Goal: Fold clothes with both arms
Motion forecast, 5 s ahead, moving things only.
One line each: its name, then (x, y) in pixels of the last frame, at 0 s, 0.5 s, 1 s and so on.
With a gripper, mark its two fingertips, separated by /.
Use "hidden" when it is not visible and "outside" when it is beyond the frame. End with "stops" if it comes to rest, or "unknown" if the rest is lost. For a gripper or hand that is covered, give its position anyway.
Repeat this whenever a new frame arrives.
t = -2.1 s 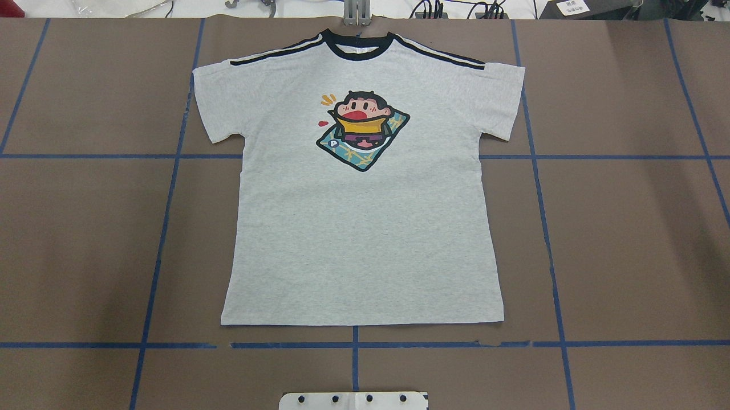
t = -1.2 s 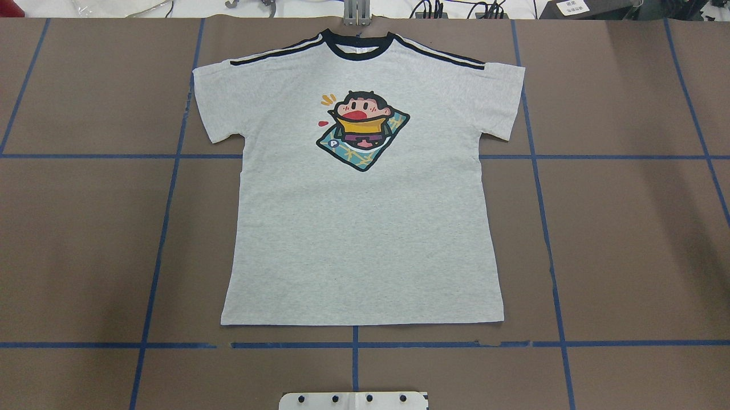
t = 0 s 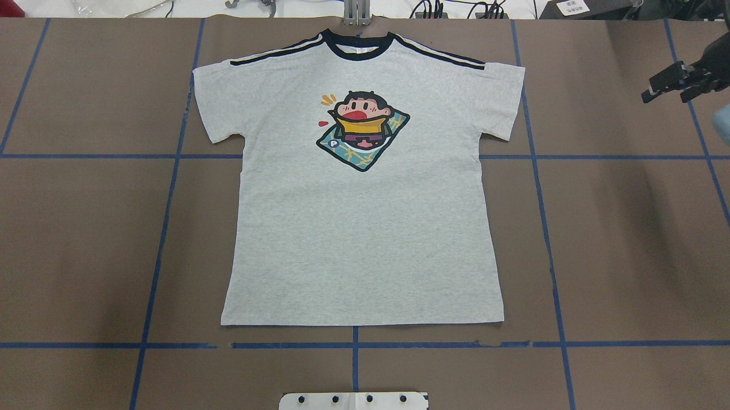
robot's right gripper: (642, 98)/(679, 98) (569, 69)/(605, 69) (534, 57)/(571, 59) (517, 62)/(551, 69) (514, 63)/(543, 70) (511, 62)/(536, 70) (513, 67)/(532, 73) (520, 68)/(520, 68) (489, 59)/(489, 59) (437, 63)/(437, 63) (429, 57)/(429, 57)

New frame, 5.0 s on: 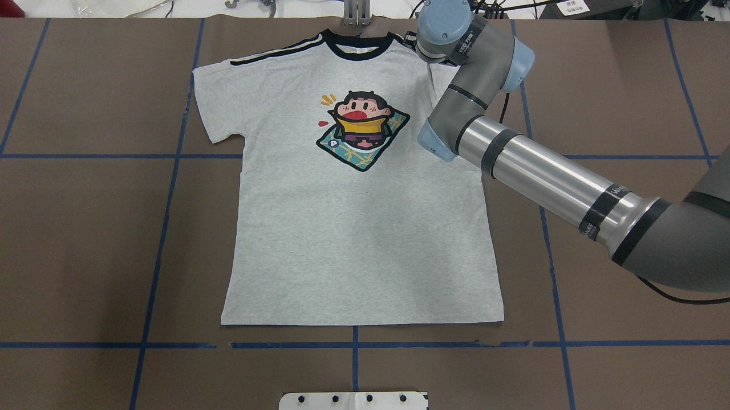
robot's left gripper: outside outside outside outside (57, 57)/(94, 57) (136, 64)/(170, 59) (170, 71)/(200, 67) (188, 83)/(211, 80) (200, 83)/(207, 82) (226, 61)/(227, 61) (279, 71)/(280, 71)
robot's right gripper: (430, 58)/(430, 58) (422, 57)/(422, 57) (405, 47)/(426, 56) (439, 42)/(474, 60) (507, 51)/(542, 70) (550, 74)/(581, 93) (559, 82)/(590, 101) stops

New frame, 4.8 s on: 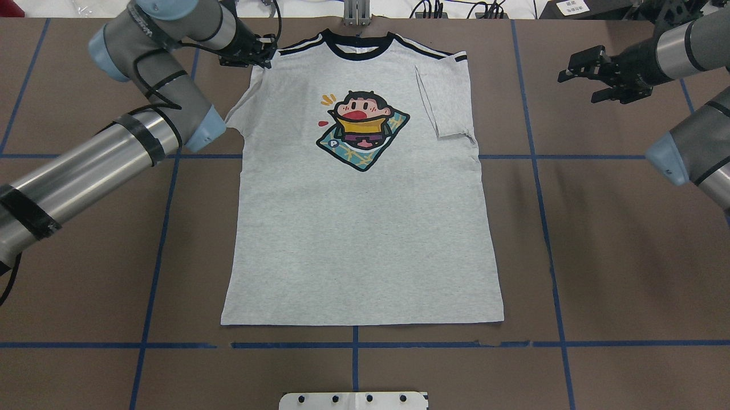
robot's left gripper: (267, 65)/(268, 65) (283, 72)/(284, 72) (288, 63)/(295, 61) (279, 68)/(308, 59) (243, 113)/(274, 104) (212, 140)/(247, 127) (208, 144)/(243, 131) (204, 146)/(239, 132) stops
robot's right gripper: (561, 79)/(591, 98) (561, 75)/(592, 94) (562, 76)/(593, 95) (545, 85)/(576, 105) (530, 144)/(562, 166) (526, 230)/(560, 257) (509, 291)/(540, 322) (491, 303)/(519, 334) (487, 306)/(513, 336) (483, 307)/(506, 334) (494, 312)/(503, 322)

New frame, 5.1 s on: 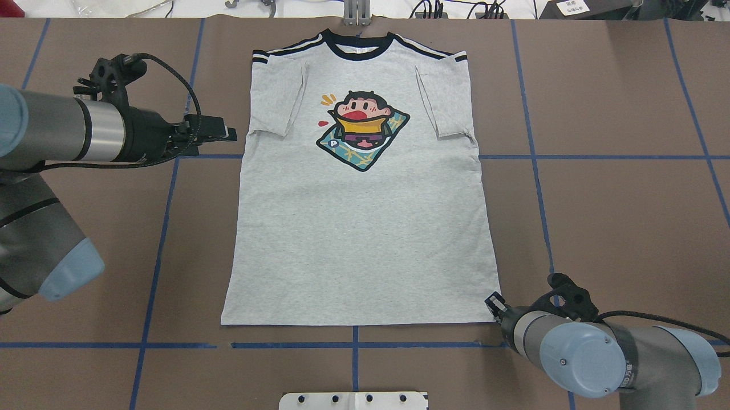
grey cartoon-print T-shirt: (362, 186) (362, 186) (359, 186) (359, 186) (359, 186) (359, 186) (359, 190) (356, 213) (355, 212) (355, 205) (357, 172)
robot's left gripper: (200, 149)/(235, 136) (227, 199)/(263, 181) (226, 288)/(263, 272) (213, 320)/(251, 303) (218, 325)/(249, 310) (231, 320)/(239, 316) (234, 321)/(234, 321) (233, 352)/(234, 352) (225, 375)/(226, 374) (239, 270)/(239, 270) (233, 156)/(233, 156)
robot's right gripper: (498, 315)/(501, 318) (499, 314)/(500, 315) (481, 314)/(482, 314) (478, 314)/(479, 314) (478, 314)/(478, 314) (476, 314)/(476, 314) (475, 313)/(476, 314) (478, 337)/(478, 337) (486, 351)/(487, 352) (472, 252)/(472, 252) (488, 157)/(489, 157)

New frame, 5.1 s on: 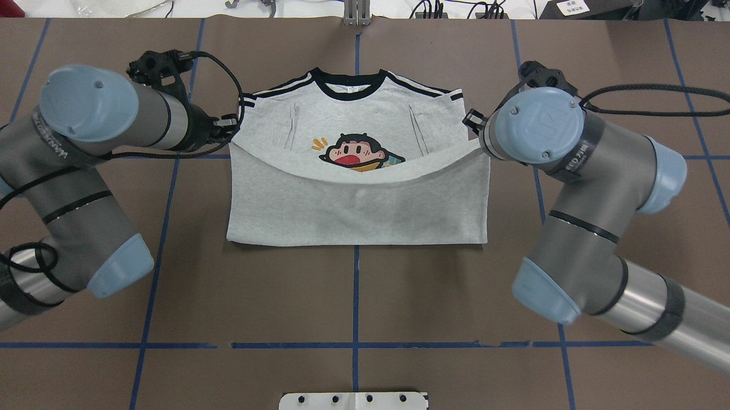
grey cartoon-print T-shirt: (358, 163) (353, 153) (355, 149) (356, 147) (356, 147) (356, 147) (356, 147) (356, 147) (355, 151) (355, 154) (388, 229)
robot's left gripper: (227, 137)/(227, 137) (224, 100)/(225, 100) (233, 93)/(234, 92) (227, 91)/(238, 89) (221, 85)/(236, 82) (224, 90)/(239, 87) (224, 90)/(239, 87) (224, 91)/(239, 87) (224, 90)/(239, 87) (227, 92)/(241, 88) (226, 117)/(240, 113)
robot's right gripper: (489, 139)/(490, 139) (469, 91)/(469, 91) (467, 82)/(468, 83) (469, 68)/(475, 73) (458, 68)/(483, 88) (457, 144)/(481, 168) (464, 180)/(488, 205) (466, 188)/(488, 211) (470, 198)/(481, 209) (473, 215)/(474, 216) (471, 345)/(472, 346)

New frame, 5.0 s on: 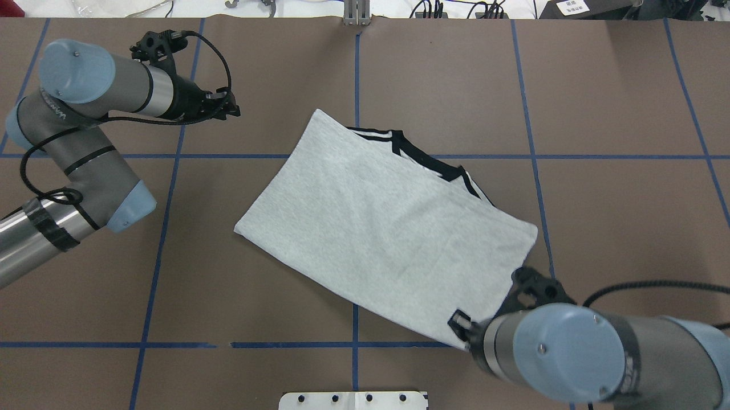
grey cartoon-print T-shirt: (388, 227) (410, 289) (413, 296) (413, 296) (413, 296) (413, 296) (413, 295) (410, 290) (397, 276) (365, 243) (341, 214)
robot's left gripper: (226, 116)/(240, 112) (220, 166)/(255, 151) (238, 250)/(275, 227) (254, 296)/(287, 276) (252, 294)/(280, 277) (253, 289)/(275, 277) (263, 275)/(264, 275) (264, 260)/(264, 259) (256, 228)/(257, 228) (244, 155)/(244, 154) (259, 89)/(260, 89)
robot's right gripper: (471, 340)/(472, 341) outside (470, 358)/(509, 390) (465, 216)/(503, 251) (463, 197)/(498, 230) (463, 197)/(498, 230) (464, 194)/(498, 226) (471, 171)/(503, 206) (477, 160)/(510, 195) (463, 157)/(495, 191) (451, 151)/(483, 184)

